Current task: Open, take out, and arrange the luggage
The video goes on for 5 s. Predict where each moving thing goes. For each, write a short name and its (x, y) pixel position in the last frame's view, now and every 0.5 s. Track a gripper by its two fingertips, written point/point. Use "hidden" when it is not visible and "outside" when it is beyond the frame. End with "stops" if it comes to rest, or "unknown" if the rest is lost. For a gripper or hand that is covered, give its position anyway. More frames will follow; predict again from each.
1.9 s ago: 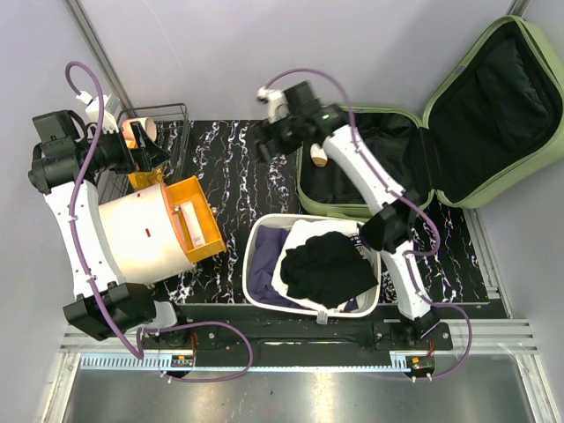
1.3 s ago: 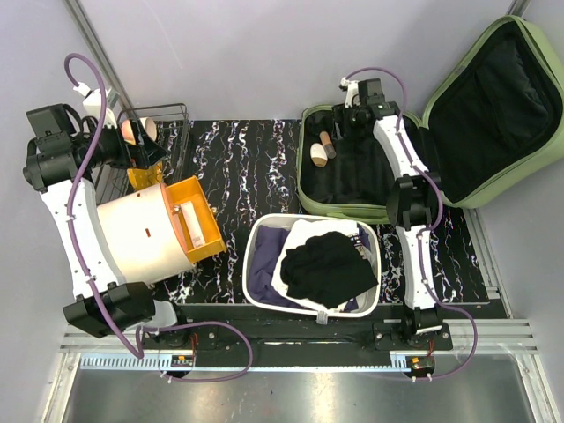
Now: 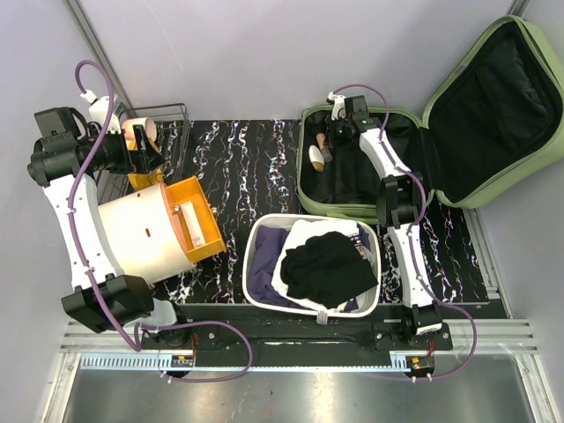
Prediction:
peach makeup tube with dark cap: (324, 147) (325, 146) (321, 149) (320, 145) (295, 134) (204, 177) (191, 192) (203, 212) (209, 223) (209, 223) hidden
robot's left gripper: (135, 158)/(163, 159) (138, 160)/(165, 161) (138, 162)/(166, 163) (138, 160)/(165, 162) (133, 149)/(161, 148) (128, 159)/(156, 154) (131, 168)/(157, 160) (133, 173)/(159, 166) (90, 200)/(121, 191) (80, 232)/(111, 221) (97, 230)/(122, 221)
robot's right gripper: (325, 144)/(325, 144) (324, 143)/(332, 141) (317, 152)/(327, 148) (320, 152)/(326, 150) (303, 121)/(309, 118) (201, 183)/(206, 179) (196, 201)/(203, 197) (185, 206)/(202, 196) (225, 180)/(239, 175) (229, 198)/(232, 197) (200, 231)/(203, 229)

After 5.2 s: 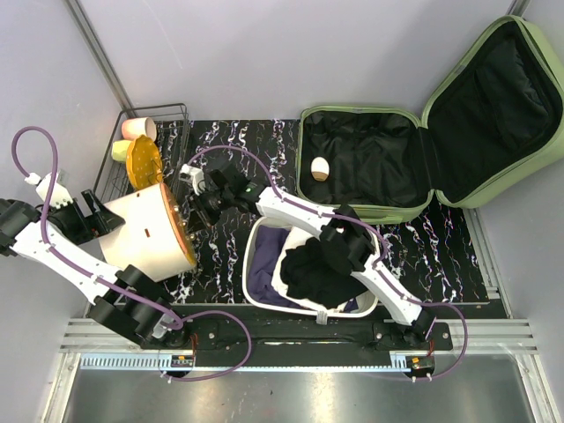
robot's left gripper: (98, 230)/(122, 221) (92, 229)/(119, 220) (93, 192)/(126, 197) (109, 194)/(138, 198) (117, 201)/(143, 204) (118, 202)/(144, 205) stops
robot's right gripper: (186, 234)/(188, 232) (195, 226)/(201, 221) (199, 202)/(199, 190) (187, 210)/(183, 199) (181, 219)/(177, 208) (177, 220)/(174, 211) (176, 219)/(173, 211) (177, 220)/(173, 212) (177, 221)/(172, 211) (174, 216)/(170, 206) (174, 215)/(172, 212)

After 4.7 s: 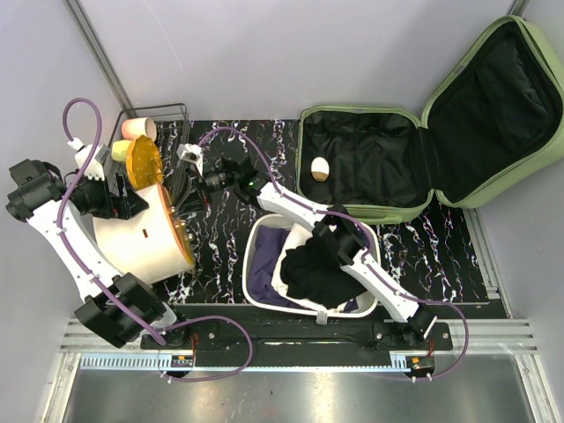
white oval bottle with tan cap: (320, 168) (320, 168) (320, 168) (320, 168) (320, 168) (320, 168) (320, 168) (322, 167) (324, 165) hidden (323, 156)
robot's left gripper: (122, 201)/(147, 204) (122, 201)/(147, 204) (119, 199)/(144, 203) (118, 199)/(143, 202) (104, 182)/(134, 184) (103, 178)/(135, 178) (108, 181)/(138, 181) (111, 183)/(140, 182) (114, 186)/(142, 185) (117, 190)/(145, 189) (118, 191)/(146, 190)
robot's right gripper: (174, 216)/(172, 210) (176, 213)/(175, 210) (192, 206)/(191, 204) (205, 196)/(204, 185) (276, 141)/(290, 133) (312, 173)/(332, 167) (309, 176)/(330, 168) (315, 173)/(329, 167) (326, 164)/(333, 161) (331, 163)/(341, 158) (319, 150)/(338, 145)

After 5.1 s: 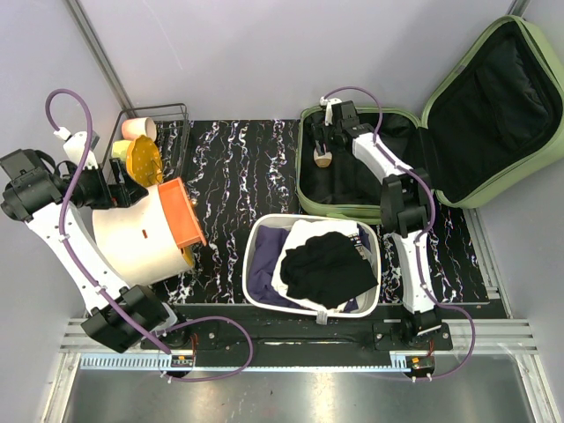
white oval bottle with tan cap: (323, 156) (322, 156) (319, 156) (316, 154) (319, 153) (316, 154) (311, 156) (309, 156) (308, 158) stops
robot's left gripper: (118, 191)/(146, 190) (118, 191)/(146, 190) (120, 190)/(146, 189) (122, 190)/(148, 188) (122, 190)/(148, 188) (124, 188)/(150, 186) (124, 187)/(150, 185) (125, 186)/(151, 185) (127, 187)/(153, 185) stops
robot's right gripper: (318, 150)/(337, 145) (315, 157)/(332, 156) (315, 150)/(332, 157) (316, 150)/(326, 159) (317, 139)/(332, 150) (311, 140)/(331, 147) (309, 149)/(321, 157) (308, 144)/(318, 158) (308, 145)/(315, 161) (303, 148)/(310, 165) (303, 151)/(308, 165)

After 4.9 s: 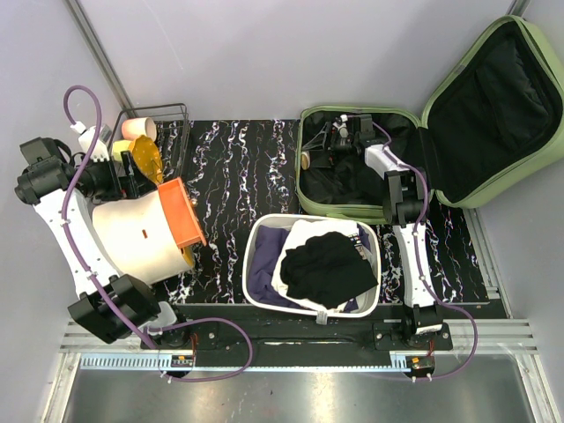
white oval bottle with tan cap: (307, 160) (311, 164) (320, 167) (316, 161) (305, 144) (261, 136) (206, 181) (183, 182) (165, 164) (176, 191) hidden
robot's left gripper: (130, 187)/(155, 186) (130, 188)/(156, 187) (131, 188)/(156, 187) (132, 189)/(157, 188) (130, 184)/(156, 183) (133, 180)/(159, 181) (140, 180)/(164, 182) (141, 180)/(164, 181) (128, 175)/(151, 172) (129, 175)/(152, 172) (130, 178)/(155, 177)
robot's right gripper: (302, 150)/(309, 165) (313, 158)/(316, 165) (317, 157)/(325, 169) (314, 159)/(318, 163) (315, 147)/(316, 147) (226, 140)/(226, 139) (217, 181)/(217, 180) (189, 181)/(189, 180) (175, 163)/(175, 162) (184, 197)/(184, 197) (178, 203)/(191, 196)

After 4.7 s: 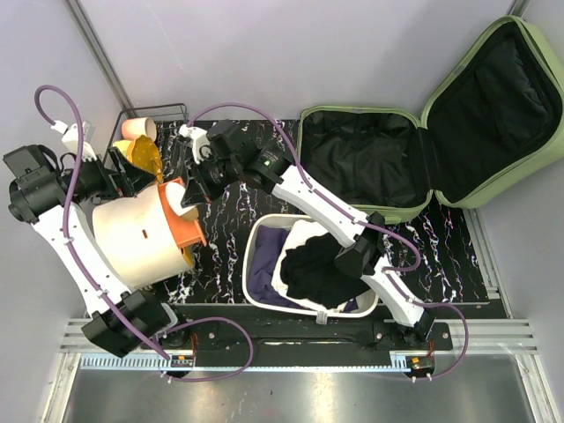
orange drawer: (182, 213) (182, 213) (182, 213) (182, 213) (181, 213) (176, 217) (172, 221) (172, 221) (172, 221) (171, 222) (165, 226)
robot's left gripper: (130, 177)/(154, 175) (130, 179)/(155, 177) (129, 187)/(153, 188) (122, 202)/(148, 205) (125, 200)/(146, 204) (130, 198)/(149, 201) (127, 197)/(154, 200) (131, 194)/(158, 197) (180, 184)/(202, 195) (199, 221)/(213, 242) (179, 244)/(179, 272)
robot's right gripper: (186, 203)/(187, 202) (173, 201)/(189, 192) (202, 172)/(213, 166) (205, 183)/(210, 180) (189, 199)/(192, 196) (174, 208)/(176, 207) (170, 209)/(172, 207) (209, 185)/(214, 181) (282, 141)/(298, 135) (304, 153)/(321, 148) (309, 154)/(327, 149)

